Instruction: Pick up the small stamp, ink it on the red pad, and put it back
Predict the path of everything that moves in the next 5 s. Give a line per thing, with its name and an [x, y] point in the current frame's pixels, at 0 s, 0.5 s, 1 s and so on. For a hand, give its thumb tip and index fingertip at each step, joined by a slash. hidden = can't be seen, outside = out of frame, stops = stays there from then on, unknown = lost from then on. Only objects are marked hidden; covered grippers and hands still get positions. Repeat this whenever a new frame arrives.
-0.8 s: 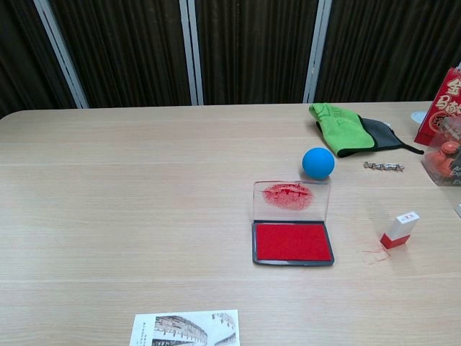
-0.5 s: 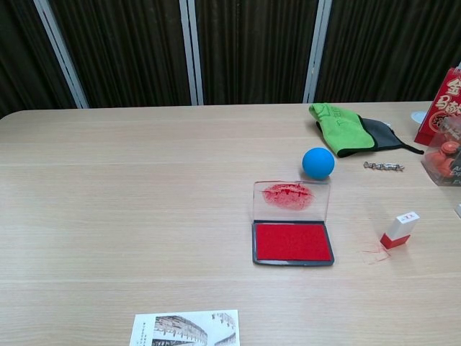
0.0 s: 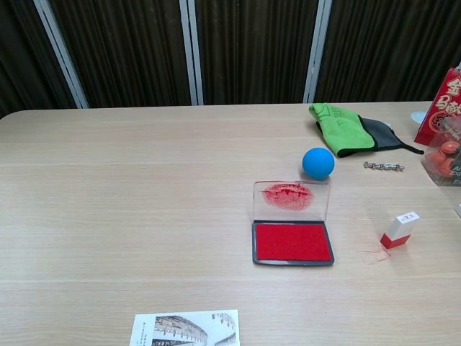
small white stamp with red base: [400, 230] [400, 230] [400, 230] [400, 230] [400, 230] [395, 218] [340, 202] [302, 213] [301, 228] [302, 234] [307, 218]
five-fingered robot hand: outside [460, 193]/[418, 159] [426, 226]/[398, 197] [414, 227]/[392, 206] [409, 229]/[395, 215] [400, 215]/[393, 204] [345, 198]/[336, 186] [305, 210]/[296, 198] [302, 226]/[294, 215] [303, 233]/[295, 222] [310, 216]/[302, 204]

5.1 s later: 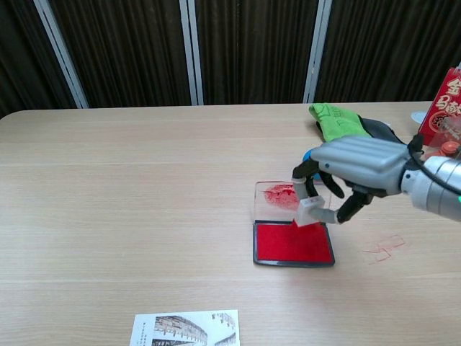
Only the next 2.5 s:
small white stamp with red base: [308, 214] [380, 207] [395, 227] stops
five-fingered robot hand: [311, 212]/[303, 200] [385, 203]/[377, 192] [398, 224]/[392, 213] [408, 240]/[381, 209] outside outside

